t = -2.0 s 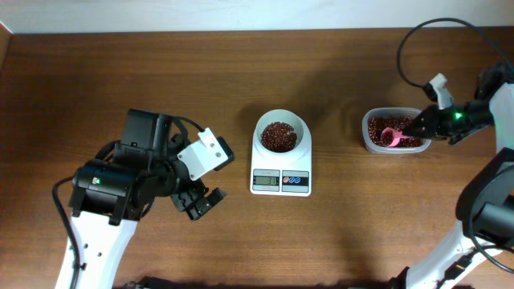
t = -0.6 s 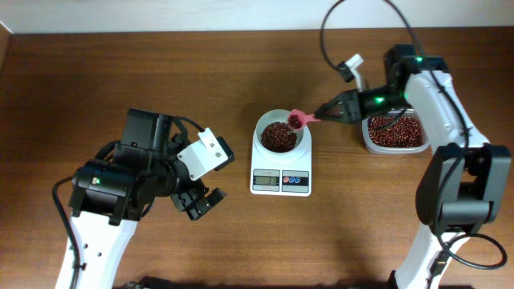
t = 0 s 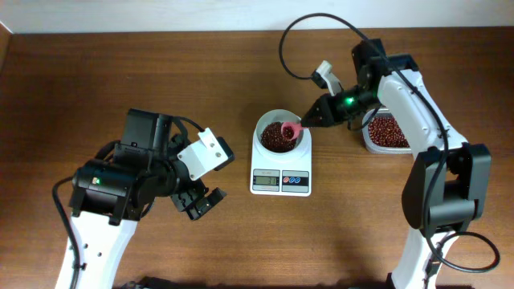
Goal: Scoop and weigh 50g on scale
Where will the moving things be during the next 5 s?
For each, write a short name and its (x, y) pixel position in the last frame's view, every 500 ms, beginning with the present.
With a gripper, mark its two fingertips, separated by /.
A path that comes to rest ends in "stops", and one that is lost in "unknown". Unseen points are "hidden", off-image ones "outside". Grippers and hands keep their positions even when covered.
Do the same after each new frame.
pink measuring scoop: (299, 128) (294, 124) (293, 120) (293, 116) (332, 113) (396, 110) (406, 120) (401, 131) (393, 132) (398, 131) (410, 129)
robot's right gripper: (303, 122)/(303, 122) (298, 115)/(298, 115) (294, 114)/(294, 113) (289, 114)/(290, 114) (290, 113)/(290, 113) (389, 102)/(390, 102) (413, 116)/(413, 116) (398, 125)/(398, 125) (387, 131)/(387, 131) (397, 126)/(397, 126) (417, 125)/(417, 125)

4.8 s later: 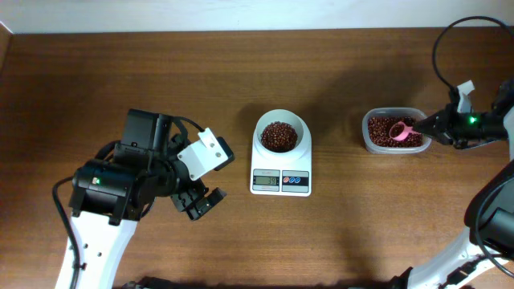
pink measuring scoop: (410, 130) (410, 128) (406, 120) (362, 111) (321, 105) (301, 115) (292, 120) (301, 116) (297, 125) (296, 121) (296, 119)
robot's right gripper: (415, 127)/(415, 127) (418, 125)/(418, 125) (415, 119)/(415, 119) (401, 106)/(401, 106) (324, 101)/(324, 101) (290, 116)/(291, 116) (295, 117)/(295, 117) (303, 112)/(303, 112) (298, 122)/(299, 122) (296, 119)/(296, 119) (296, 117)/(296, 117)

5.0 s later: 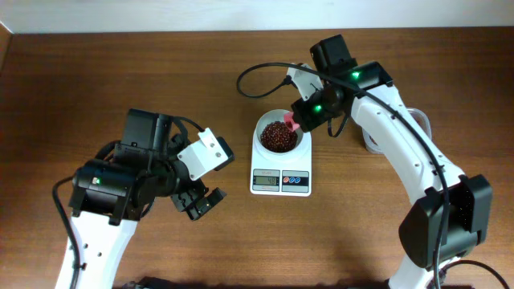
pink measuring scoop: (296, 119) (295, 120) (291, 120) (300, 119) (367, 112) (409, 126) (403, 107) (398, 108) (394, 140) (390, 173) (386, 186)
robot's right gripper: (296, 117)/(296, 117) (295, 119)/(295, 119) (289, 122)/(290, 122) (292, 115)/(292, 115) (385, 112)/(385, 112) (403, 126)/(403, 126) (417, 95)/(417, 95) (406, 98)/(406, 98) (455, 125)/(455, 125) (403, 183)/(403, 183) (390, 180)/(390, 180)

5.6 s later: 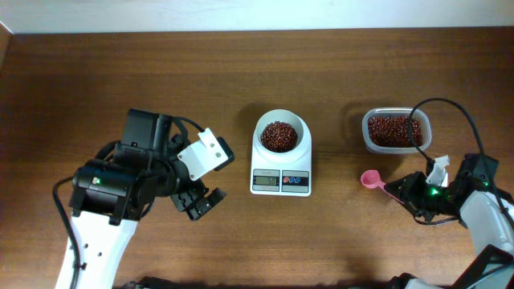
robot's left gripper: (200, 156)/(224, 196) (200, 156)/(224, 196) (200, 156)/(224, 196) (200, 156)/(224, 196) (200, 156)/(224, 196) (200, 157)/(224, 196) (200, 157)/(224, 196) (200, 157)/(224, 196) (200, 157)/(224, 196) (200, 157)/(224, 196) (201, 167)/(225, 206)
robot's right gripper: (386, 187)/(392, 193) (389, 184)/(414, 207) (424, 109)/(448, 130) (397, 100)/(426, 121) (399, 110)/(441, 121) (397, 156)/(443, 156) (394, 162)/(439, 165) (381, 171)/(422, 175) (370, 174)/(414, 172) stops

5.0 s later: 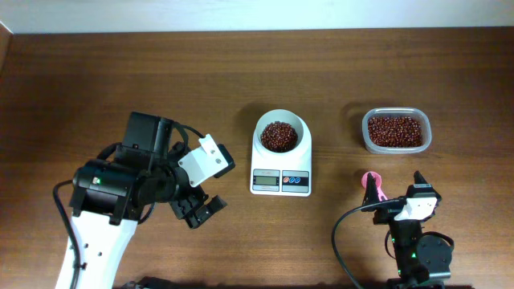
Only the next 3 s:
robot's left gripper: (201, 167)/(225, 206) (204, 163)/(231, 201) (168, 172)/(211, 192) (158, 169)/(202, 180) (154, 173)/(197, 179) stops

